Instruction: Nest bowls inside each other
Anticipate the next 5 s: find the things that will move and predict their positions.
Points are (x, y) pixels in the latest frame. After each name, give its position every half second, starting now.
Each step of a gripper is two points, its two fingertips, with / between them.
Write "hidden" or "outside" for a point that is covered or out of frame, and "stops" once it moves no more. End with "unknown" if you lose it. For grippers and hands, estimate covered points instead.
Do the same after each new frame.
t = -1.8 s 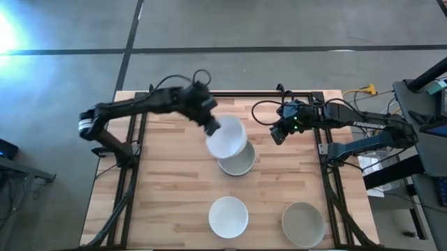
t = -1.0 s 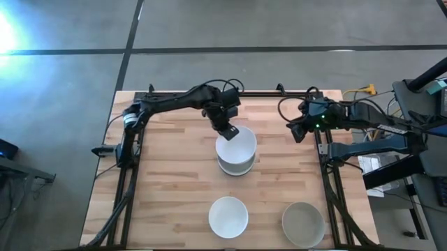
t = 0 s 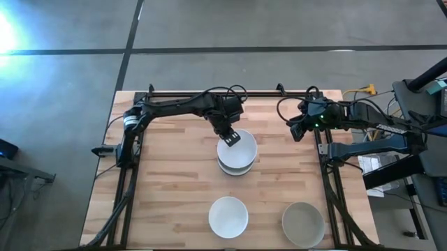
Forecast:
robot's left gripper: (229, 138)/(229, 138) (229, 143)/(229, 143) (228, 143)/(230, 146) (226, 138)/(231, 144) (225, 127)/(229, 133) (235, 126)/(237, 128) (235, 131)/(235, 131) (229, 132)/(229, 132) (233, 133)/(233, 133) (232, 135)/(232, 135) (248, 155)/(248, 155)
robot's right gripper: (286, 123)/(289, 121) (286, 124)/(289, 121) (286, 124)/(289, 121) (282, 123)/(285, 120) (276, 128)/(279, 125) (274, 131)/(276, 128) stops

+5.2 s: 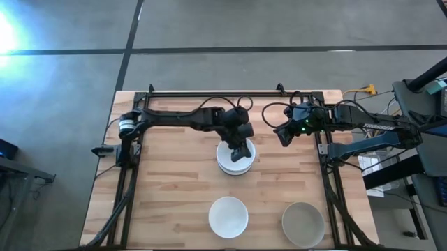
robot's left gripper: (251, 156)/(251, 156) (253, 160)/(253, 160) (253, 166)/(253, 166) (251, 166)/(251, 166) (242, 159)/(242, 159) (202, 159)/(202, 159) (196, 175)/(196, 175) stops
robot's right gripper: (274, 131)/(276, 128) (274, 131)/(277, 128) (274, 131)/(277, 128) (274, 131)/(277, 128) (274, 132)/(276, 129) (273, 141)/(275, 138) (281, 174)/(282, 170) (300, 198)/(300, 191) (298, 206)/(298, 199) (298, 209)/(299, 204) (298, 207)/(298, 206)

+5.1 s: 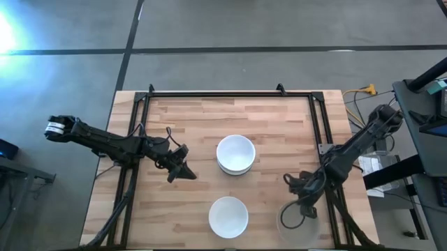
beige bowl: (298, 223) (264, 189) (245, 146) (236, 146) (236, 149) (236, 151) (236, 154) stops
robot's right gripper: (298, 204)/(298, 204) (270, 170)/(270, 170) (253, 130)/(253, 130) (242, 131)/(242, 131) (241, 133)/(241, 133) (240, 137)/(240, 137) (242, 138)/(242, 138) (240, 142)/(240, 140) (238, 136)/(240, 133) (249, 147)/(250, 145) (260, 177)/(260, 175)

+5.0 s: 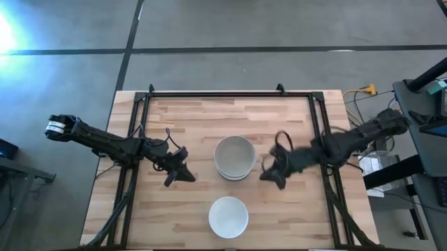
white bowl: (228, 217) (228, 217) (228, 217) (228, 217) (229, 217) (231, 216) (233, 216) (241, 208) (254, 166) (247, 140) (241, 146)
robot's right gripper: (260, 177)/(260, 175) (255, 203)/(258, 202) (248, 212)/(253, 210) (247, 207)/(252, 206) (245, 207)/(250, 206) (239, 209)/(244, 208) (237, 215)/(241, 214) (253, 203)/(253, 203) (269, 154)/(269, 154) (256, 133)/(256, 133) (243, 139)/(243, 139)

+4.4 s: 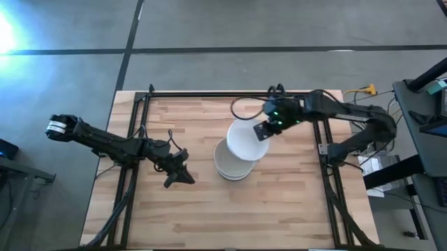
white bowl: (248, 139) (242, 145) (236, 151) (236, 155) stops
robot's right gripper: (261, 133)/(261, 133) (244, 139)/(244, 139) (246, 141)/(246, 141) (246, 143)/(246, 143) (245, 144)/(245, 144) (243, 144)/(244, 143) (243, 144)/(245, 142) (243, 139)/(245, 136) (240, 134)/(241, 133) stops

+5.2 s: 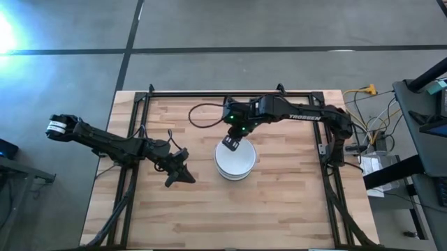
robot's left gripper: (196, 182)/(196, 182) (196, 182)/(196, 182) (198, 177)/(198, 177) (194, 129)/(194, 129) (162, 104)/(162, 104) (129, 102)/(129, 102) (150, 110)/(150, 110) (163, 121)/(163, 121) (178, 140)/(178, 140) (182, 146)/(182, 146) (183, 149)/(183, 149)
robot's right gripper: (230, 136)/(230, 136) (221, 141)/(221, 141) (224, 133)/(224, 133) (223, 126)/(223, 126) (312, 92)/(312, 92) (361, 91)/(361, 91) (339, 105)/(339, 105) (312, 114)/(312, 114) (283, 139)/(283, 139) (277, 151)/(277, 151) (276, 154)/(276, 154)

